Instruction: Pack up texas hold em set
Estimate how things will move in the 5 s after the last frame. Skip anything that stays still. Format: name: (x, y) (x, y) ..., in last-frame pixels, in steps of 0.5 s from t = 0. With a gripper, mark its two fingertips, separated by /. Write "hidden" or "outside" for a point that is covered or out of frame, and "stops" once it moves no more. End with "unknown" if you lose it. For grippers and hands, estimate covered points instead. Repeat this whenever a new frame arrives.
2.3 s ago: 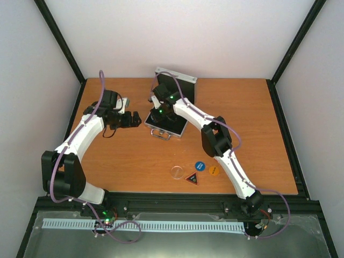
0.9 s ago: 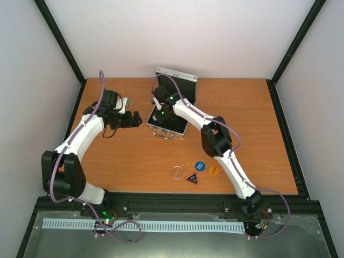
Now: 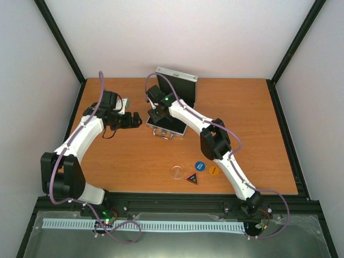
robot's right gripper: (153, 118)/(161, 113) (153, 121)/(164, 115) (157, 119)/(167, 113) (158, 117)/(168, 111) (156, 119)/(167, 113) (155, 115)/(166, 108) (172, 126)/(189, 116) (201, 149)/(221, 145) (209, 154)/(228, 150) (210, 157)/(228, 151) (212, 149)/(219, 147)

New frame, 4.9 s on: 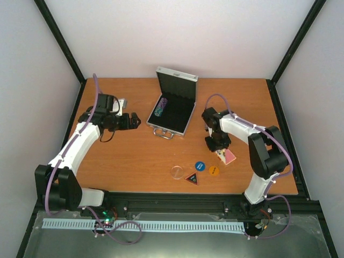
red playing card box: (225, 155) (228, 153) (228, 154) (226, 153) (220, 147) (214, 141) (213, 139) (213, 139) (213, 139) (212, 140) (204, 143)
robot's right gripper: (214, 152)/(221, 150) (204, 142)/(222, 138) (214, 149)/(234, 154) (219, 151)/(238, 159) (217, 148)/(234, 156) (205, 137)/(222, 142) (209, 125)/(228, 124) (208, 142)/(222, 131) (206, 143)/(217, 131) (202, 142)/(213, 133) (193, 143)/(206, 136)

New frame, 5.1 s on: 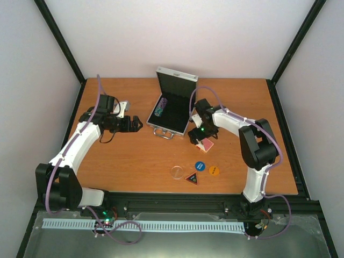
red playing card box: (203, 144) (203, 144) (203, 144) (200, 140) (189, 125) (179, 117) (172, 115) (170, 116) (169, 118) stops
robot's left gripper: (125, 126)/(142, 125) (123, 125)/(140, 124) (122, 126)/(140, 125) (122, 126)/(139, 125) (119, 124)/(137, 123) (118, 128)/(136, 127) stops
robot's right gripper: (192, 143)/(206, 135) (195, 149)/(210, 141) (197, 151)/(210, 143) (197, 149)/(208, 143) (185, 123)/(195, 115) (177, 118)/(186, 110) (169, 119)/(178, 111) (166, 120)/(174, 111) (167, 124)/(175, 115) (166, 125)/(175, 115) (163, 120)/(172, 110)

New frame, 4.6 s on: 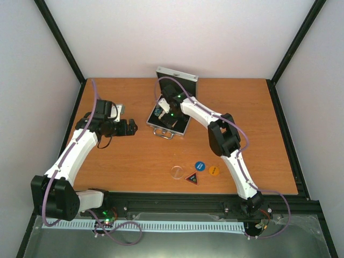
robot's right gripper: (165, 125)/(175, 115) (162, 117)/(172, 108) (155, 113)/(171, 107) (164, 119)/(179, 112) (163, 120)/(177, 111) (161, 126)/(173, 115) (163, 122)/(176, 112) (161, 125)/(171, 118) (159, 130)/(167, 122) (158, 131)/(167, 123) (156, 139)/(164, 130)

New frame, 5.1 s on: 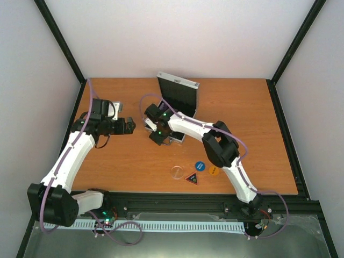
aluminum poker case: (173, 108) (173, 118) stops
row of poker chips: (160, 111) (160, 122) hidden hidden (160, 123) stops
robot's right gripper: (156, 142)/(163, 134) (158, 153)/(165, 144) (156, 148)/(166, 136) (163, 138)/(173, 125) (162, 140)/(172, 128) (165, 140)/(173, 129) (166, 138)/(172, 129) (166, 140)/(171, 131) (163, 138)/(174, 124) (165, 139)/(173, 129) (165, 137)/(170, 131)

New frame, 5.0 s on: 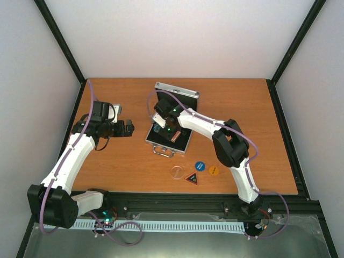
robot's right gripper: (165, 137)/(170, 130) (163, 141)/(174, 127) (164, 138)/(175, 126) (165, 138)/(176, 126) (166, 137)/(174, 129) (167, 140)/(175, 131) (165, 143)/(172, 134) (163, 142)/(171, 131) (160, 133)/(167, 125) (158, 137)/(166, 128) (161, 139)/(168, 130)

